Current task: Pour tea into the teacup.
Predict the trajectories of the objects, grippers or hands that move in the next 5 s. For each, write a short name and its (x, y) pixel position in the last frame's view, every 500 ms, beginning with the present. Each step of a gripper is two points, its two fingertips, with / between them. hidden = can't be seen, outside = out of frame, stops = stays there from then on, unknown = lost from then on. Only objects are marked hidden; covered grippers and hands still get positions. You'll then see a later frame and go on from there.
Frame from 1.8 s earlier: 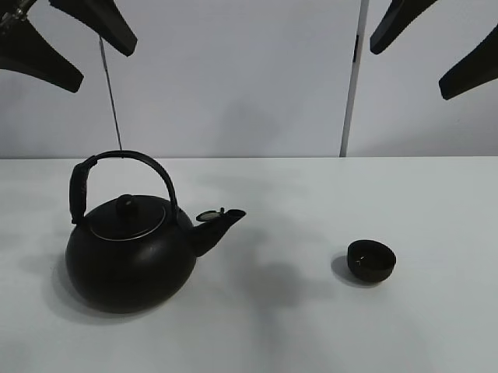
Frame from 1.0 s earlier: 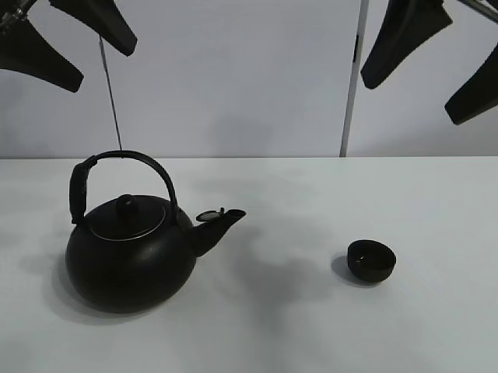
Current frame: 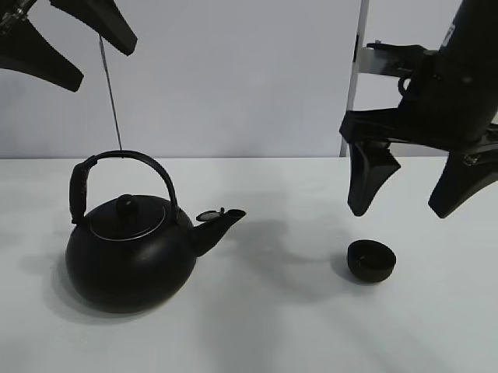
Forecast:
small black teacup: (371, 261) (371, 261) (371, 261) (371, 261) (373, 261) (374, 261) (375, 259) (361, 226) (301, 232) (279, 254) (279, 266)
right gripper: (356, 213)/(437, 214) (342, 225)/(419, 223) (336, 249)/(411, 246) (337, 268)/(411, 264) (342, 269)/(406, 268) (347, 271)/(402, 271) (348, 270)/(400, 271) (334, 236)/(385, 238) (275, 245)/(326, 245) (254, 268)/(304, 265) (253, 279)/(304, 276)

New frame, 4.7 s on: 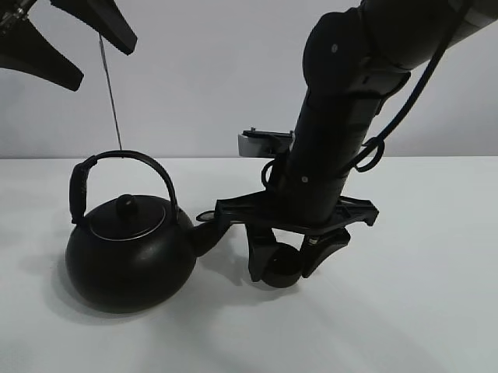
left gripper: (79, 84)/(132, 48) (79, 84)/(132, 48) (79, 84)/(132, 48) (79, 84)/(132, 48) (79, 84)/(132, 48) (79, 84)/(132, 48) (79, 84)/(132, 48) (79, 84)/(132, 48) (79, 84)/(132, 48) (77, 70)/(130, 36) (74, 53)/(126, 19)
right gripper: (255, 280)/(305, 276) (252, 279)/(304, 275) (249, 278)/(303, 275) (249, 267)/(305, 265) (262, 221)/(320, 217) (360, 168)/(416, 171) (459, 117)/(496, 130) (454, 107)/(494, 125) (415, 89)/(476, 111) (406, 84)/(471, 107) (405, 83)/(471, 107)

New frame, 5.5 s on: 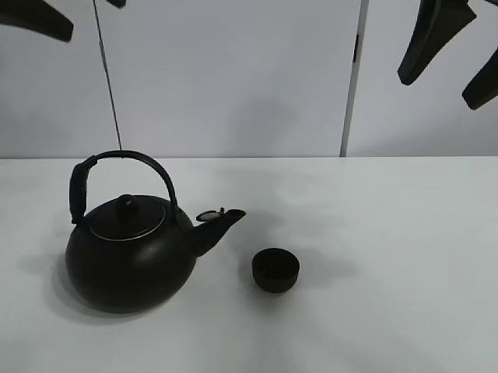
left gripper: (71, 34)/(123, 2) outside outside (21, 2)/(7, 0) (24, 2)/(9, 0) (28, 23)/(14, 19) (27, 69)/(16, 61) (67, 151)/(51, 143) (93, 177)/(71, 169) (101, 199)/(89, 185) (98, 218)/(104, 196)
right gripper: (405, 82)/(470, 106) (403, 80)/(468, 104) (401, 76)/(465, 100) (400, 74)/(463, 98) (400, 74)/(463, 98) (397, 68)/(459, 92) (391, 56)/(451, 80) (379, 37)/(437, 64) (381, 49)/(440, 78) (382, 54)/(442, 83) (382, 54)/(442, 83)

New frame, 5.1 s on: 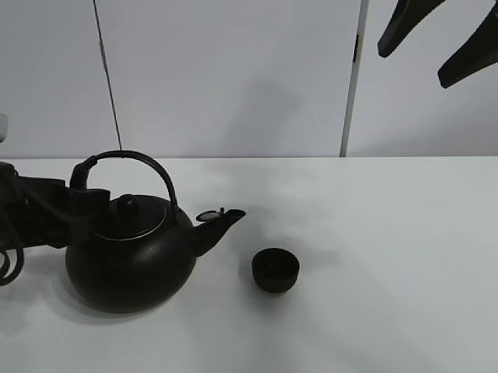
black teapot with arched handle: (136, 243) (133, 244) (128, 246) (121, 247) (115, 238) (110, 218) (131, 203) (156, 196) (175, 195) (177, 200) (171, 205)
left gripper: (97, 222)/(108, 199) (90, 223)/(102, 197) (87, 220)/(97, 193) (90, 229)/(93, 193) (80, 214)/(86, 182) (73, 190)/(77, 164) (92, 171)/(100, 148) (123, 156)/(120, 141) (150, 148)/(134, 140) (161, 153)/(135, 143) (162, 171)/(148, 145)

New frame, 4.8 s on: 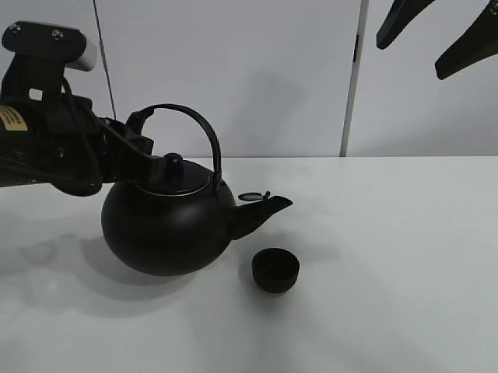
black teapot with arched handle: (176, 206) (164, 203) (168, 211) (170, 205) (165, 207) (167, 202) (170, 196) (175, 196) (175, 202) (180, 198) (171, 205)
left gripper: (165, 170)/(152, 146) (158, 172)/(141, 145) (168, 168)/(134, 154) (170, 176)/(149, 145) (166, 186)/(149, 145) (170, 177)/(150, 140) (175, 168)/(151, 135) (179, 168)/(158, 134) (180, 177)/(162, 138) (185, 168)/(161, 135) (167, 175)/(145, 145)

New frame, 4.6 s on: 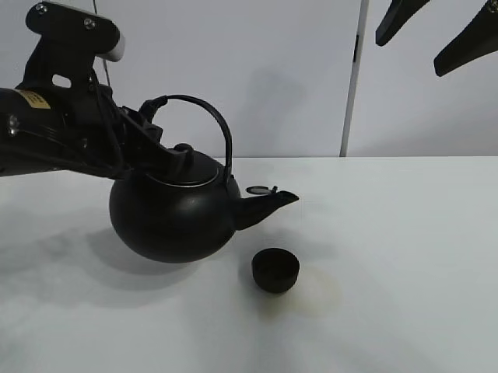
black teapot with arched handle: (182, 195) (167, 208) (151, 222) (131, 229) (125, 234) (125, 254) (126, 256) (124, 260) stops
left gripper: (188, 163)/(161, 134) (159, 180)/(139, 149) (131, 196)/(118, 164) (112, 203)/(97, 172) (107, 210)/(92, 178) (108, 229)/(91, 199) (105, 235)/(89, 204) (98, 238)/(88, 207) (84, 245)/(85, 210) (60, 153)/(53, 137) (128, 38)/(119, 26)

